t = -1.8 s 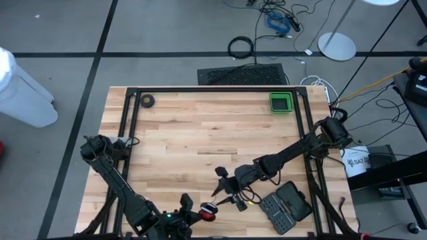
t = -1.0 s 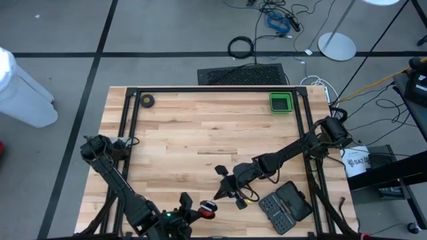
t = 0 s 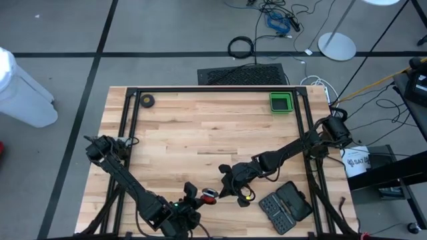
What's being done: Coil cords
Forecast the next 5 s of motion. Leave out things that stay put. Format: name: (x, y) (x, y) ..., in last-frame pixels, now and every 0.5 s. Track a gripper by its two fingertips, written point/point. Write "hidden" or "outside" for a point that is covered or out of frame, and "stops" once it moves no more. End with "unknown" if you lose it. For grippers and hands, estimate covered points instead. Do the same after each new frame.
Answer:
black spool of red wire: (209, 197) (212, 193) (215, 191) (217, 191) (219, 189) (220, 186) (220, 184) (218, 184) (218, 185) stops
robot's left gripper: (205, 200)/(205, 200) (207, 194)/(207, 195) (209, 191)/(209, 191) (209, 190)/(209, 190) (212, 190)/(212, 190) (214, 184)/(214, 184) (211, 183)/(211, 183) (210, 183)/(210, 183) (210, 183)/(210, 183) (212, 184)/(212, 184) (215, 187)/(213, 191)
robot's right gripper: (220, 198)/(220, 198) (225, 195)/(225, 195) (228, 194)/(228, 194) (232, 198)/(232, 198) (230, 195)/(230, 195) (230, 189)/(230, 189) stops

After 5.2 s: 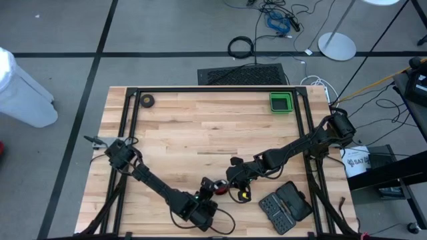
black spool of red wire: (220, 187) (221, 188) (222, 188) (222, 188) (223, 188) (223, 188) (223, 188) (223, 186) (220, 176) (217, 169) (217, 168)
robot's left gripper: (214, 189)/(213, 193) (218, 194)/(217, 198) (221, 187)/(220, 192) (224, 182)/(224, 184) (223, 185)/(223, 187) (225, 190)/(224, 192) (224, 185)/(223, 187) (223, 182)/(223, 183) (219, 172)/(219, 173) (217, 164)/(217, 165) (206, 163)/(206, 164)
robot's right gripper: (228, 187)/(228, 187) (231, 187)/(231, 187) (231, 186)/(231, 186) (232, 186)/(232, 186) (235, 187)/(234, 183) (244, 194)/(242, 189) (245, 195)/(244, 190) (245, 195)/(243, 190) (245, 196)/(243, 190) (245, 192)/(243, 187) (247, 176)/(246, 170)

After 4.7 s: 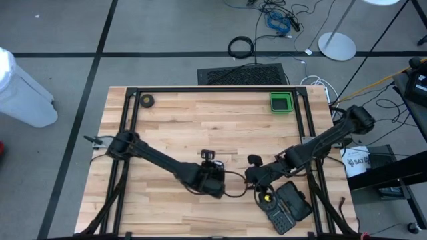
robot's left gripper: (215, 164)/(215, 166) (199, 162)/(199, 162) (180, 160)/(180, 160) (176, 168)/(176, 168) (188, 170)/(188, 171) (188, 164)/(188, 164) (179, 158)/(179, 158) (177, 157)/(177, 158) (178, 155)/(178, 155) (175, 154)/(175, 154) (171, 152)/(171, 152)
robot's right gripper: (246, 189)/(245, 184) (252, 172)/(252, 166) (264, 165)/(264, 164) (266, 165)/(266, 165) (266, 176)/(266, 176) (262, 170)/(262, 170) (261, 167)/(261, 167) (261, 166)/(261, 166) (263, 167)/(263, 167) (267, 165)/(267, 165) (271, 162)/(271, 162)

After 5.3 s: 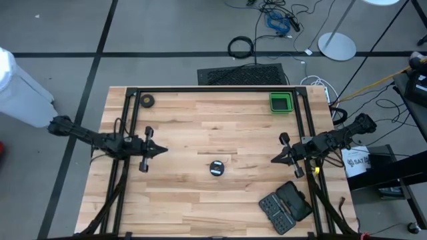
robot's left gripper: (169, 151)/(169, 151) (165, 150)/(165, 150) (166, 146)/(166, 146) (167, 143)/(167, 143) (167, 143)/(167, 143) (167, 143)/(167, 143) (167, 144)/(167, 144) stops
robot's right gripper: (271, 161)/(271, 161) (271, 161)/(271, 161) (271, 160)/(271, 160) (269, 151)/(269, 151) (269, 151)/(269, 151) (267, 146)/(267, 146) stops

